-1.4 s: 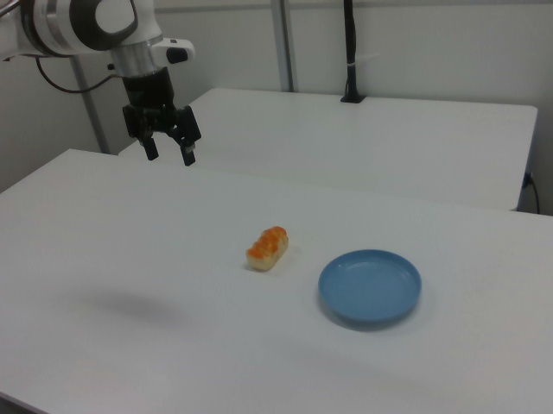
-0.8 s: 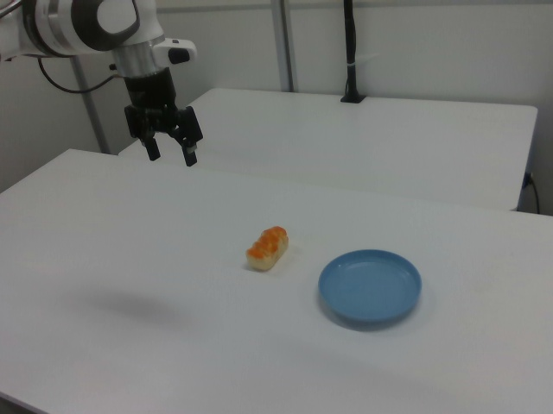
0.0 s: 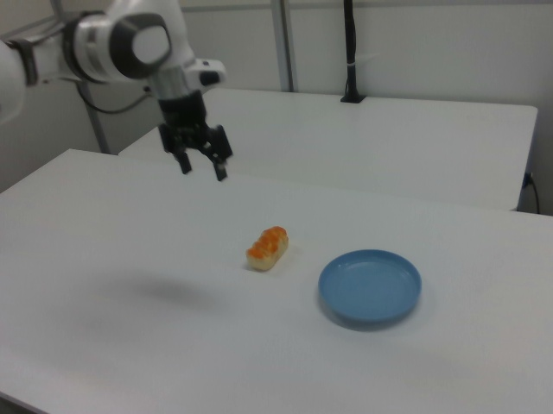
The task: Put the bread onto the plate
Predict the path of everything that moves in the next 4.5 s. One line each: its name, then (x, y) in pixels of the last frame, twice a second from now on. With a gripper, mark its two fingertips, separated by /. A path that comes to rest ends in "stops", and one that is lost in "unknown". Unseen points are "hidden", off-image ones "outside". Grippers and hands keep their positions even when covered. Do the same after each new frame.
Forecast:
orange-topped bread: (268, 248) (268, 248) (271, 244) (276, 238) (296, 244) (334, 261) (369, 278) stops
gripper: (223, 179)/(191, 173) (261, 227)/(231, 220) (281, 250)/(251, 242) (275, 253)/(260, 249) (303, 233)/(290, 230) (376, 262)/(357, 261) (392, 276)/(357, 275) (333, 192)/(293, 191) (214, 150)/(181, 145) (208, 154)/(174, 150)

